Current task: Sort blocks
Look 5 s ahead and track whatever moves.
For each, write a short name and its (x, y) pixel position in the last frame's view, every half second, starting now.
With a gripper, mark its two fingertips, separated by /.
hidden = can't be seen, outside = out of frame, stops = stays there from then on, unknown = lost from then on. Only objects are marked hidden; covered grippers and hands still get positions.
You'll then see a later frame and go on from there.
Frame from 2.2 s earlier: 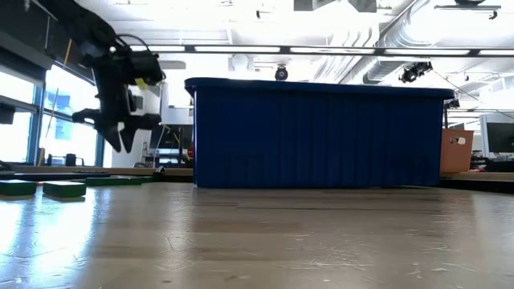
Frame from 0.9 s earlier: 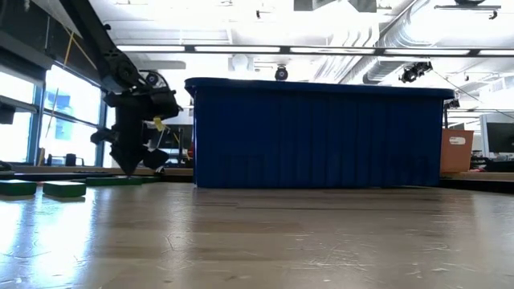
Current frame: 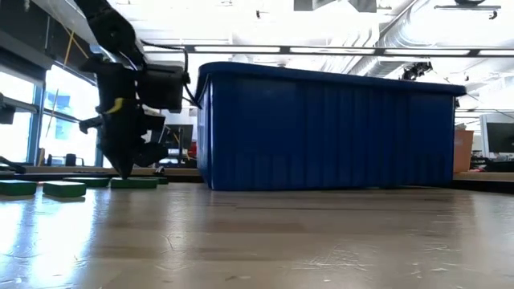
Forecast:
pink block: hidden (110, 185) (84, 189) (84, 189) (84, 189) (84, 189) (84, 189) (84, 189) (84, 189) (89, 189) (95, 188)
green block: (64, 189) (64, 189) (49, 190) stops
green block: (86, 182) (76, 182) stops
green block: (134, 183) (138, 185) (139, 189) (139, 189) (139, 189) (139, 189) (137, 189) (127, 193) (117, 196) stops
green block: hidden (122, 183) (120, 185) (120, 185) (120, 185) (120, 185) (120, 185) (120, 185) (120, 185) (133, 186) (151, 187)
green block: (157, 181) (157, 181) (157, 181) (157, 181) (157, 181) (157, 181) (159, 183) (169, 189) (188, 193) stops
left gripper: (124, 180)/(126, 179) (108, 180)/(111, 179) (122, 141)/(126, 140) (142, 132)/(145, 131) (153, 159)/(155, 159) (158, 178)/(161, 177) (159, 181)/(161, 180) (161, 185)/(165, 183) (128, 173)/(133, 170) (126, 174)/(131, 172) (132, 179)/(136, 177)

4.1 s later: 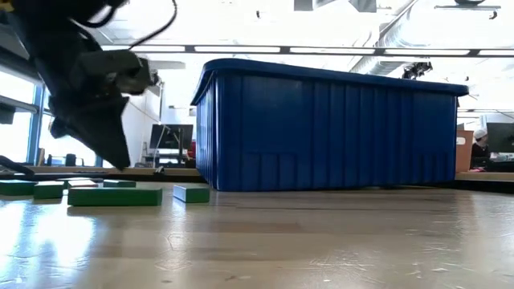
pink block: (84, 189) (90, 189) (97, 188) (103, 188) (107, 187) (100, 187) stops
green block: (76, 182) (77, 183) (78, 183) (80, 183) (80, 183) (80, 183) (80, 183) (80, 183) (80, 183) (73, 183) (53, 183)
green block: (120, 185) (137, 186) (154, 187) (169, 188) (169, 187) (148, 185) (146, 185) (145, 185) (122, 190) (117, 190) (117, 190)
left gripper: (121, 171)/(127, 168) (127, 175)/(132, 173) (133, 180)/(137, 178) (139, 184)/(143, 183) (142, 189)/(146, 187) (126, 184)/(129, 182) (139, 183)/(142, 181) (152, 182)/(156, 181) (135, 168)/(139, 166) (89, 175)/(93, 174) (68, 176)/(72, 175)

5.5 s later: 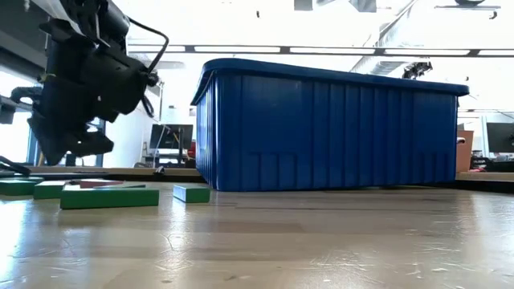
green block: (15, 188) (16, 187) (17, 187) (12, 191) (10, 193) (10, 193) (10, 193) (6, 193) (8, 192) (24, 193) (24, 193)
green block: (49, 190) (49, 190) (49, 190) (104, 192) (134, 193) (135, 193) (135, 193) (137, 193) stops
green block: (24, 183) (24, 183) (24, 183) (70, 185) (93, 185) (93, 185) (93, 185) (99, 186) (106, 186) stops
green block: (117, 190) (117, 190) (117, 190) (106, 191) (100, 191) (100, 191) (100, 191) (90, 193) (77, 195) (74, 195) (73, 195)
left gripper: (51, 166)/(54, 165) (39, 172)/(42, 171) (27, 179)/(30, 177) (87, 180)/(91, 178) outside outside outside outside outside outside outside

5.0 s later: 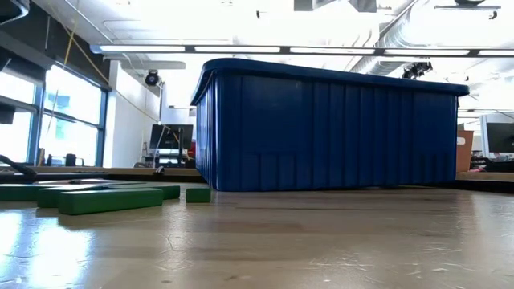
green block: (24, 193) (27, 194) (29, 194) (29, 194) (29, 194) (29, 194) (29, 194) (29, 194) (75, 200) (112, 204) (112, 204)
green block: (140, 193) (140, 193) (140, 193) (140, 193) (140, 193) (140, 193) (140, 193) (140, 193) (206, 194) (259, 195) (259, 195)
green block: (106, 186) (106, 186) (106, 186) (106, 186) (106, 186) (106, 186) (106, 186) (106, 186) (133, 187) (155, 188) (155, 188)
green block: (110, 201) (112, 201) (112, 201) (112, 201) (112, 201) (112, 201) (112, 201) (112, 201) (185, 201) (243, 201) (243, 201)
green block: (73, 195) (79, 195) (82, 195) (82, 195) (82, 195) (82, 195) (82, 195) (82, 195) (134, 196) (175, 197) (175, 197)
green block: (198, 194) (198, 194) (198, 194) (198, 194) (198, 194) (198, 194) (198, 194) (198, 194) (249, 194) (289, 194) (289, 194)
left gripper: outside outside outside outside outside outside outside outside outside (154, 175)/(158, 172) (123, 142)/(128, 140)

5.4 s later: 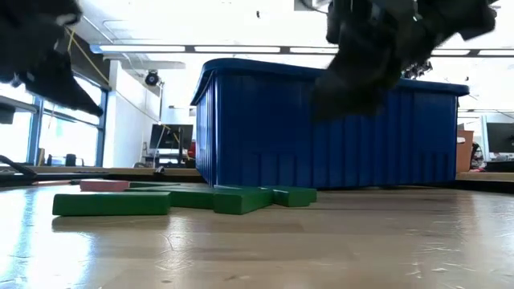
pink block: (104, 185) (102, 186) (99, 186) (95, 174) (84, 126) hidden hidden hidden hidden hidden hidden
left gripper: (99, 116)/(103, 113) (100, 143)/(107, 139) (101, 170)/(110, 165) (100, 179)/(111, 173) (92, 128)/(103, 125) outside outside outside outside outside outside
right gripper: (313, 120)/(312, 100) (307, 113)/(304, 94) (302, 106)/(297, 88) (297, 94)/(289, 76) (295, 73)/(283, 51) outside outside outside outside (311, 46)/(320, 50) (316, 32)/(325, 39)

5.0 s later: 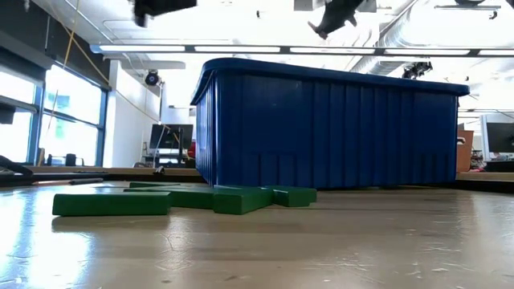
green block: (155, 188) (155, 188) (155, 188) (155, 188) (155, 188) (155, 188) (155, 188) (155, 188) (155, 188) (156, 188) (133, 185)
left gripper: outside (207, 42)/(214, 31) (206, 59)/(212, 47) (204, 75)/(209, 64) (200, 71)/(205, 59) (196, 61)/(200, 48) (191, 52)/(195, 37) (140, 103)/(145, 84) (128, 170)/(149, 172) (148, 192)/(164, 185) (135, 190)/(145, 182)
right gripper: (316, 32)/(325, 39) (320, 74)/(328, 77) (325, 85)/(334, 88) (330, 96)/(339, 98) (326, 84)/(336, 87) (321, 66)/(330, 71) (315, 48)/(325, 55) outside outside outside outside

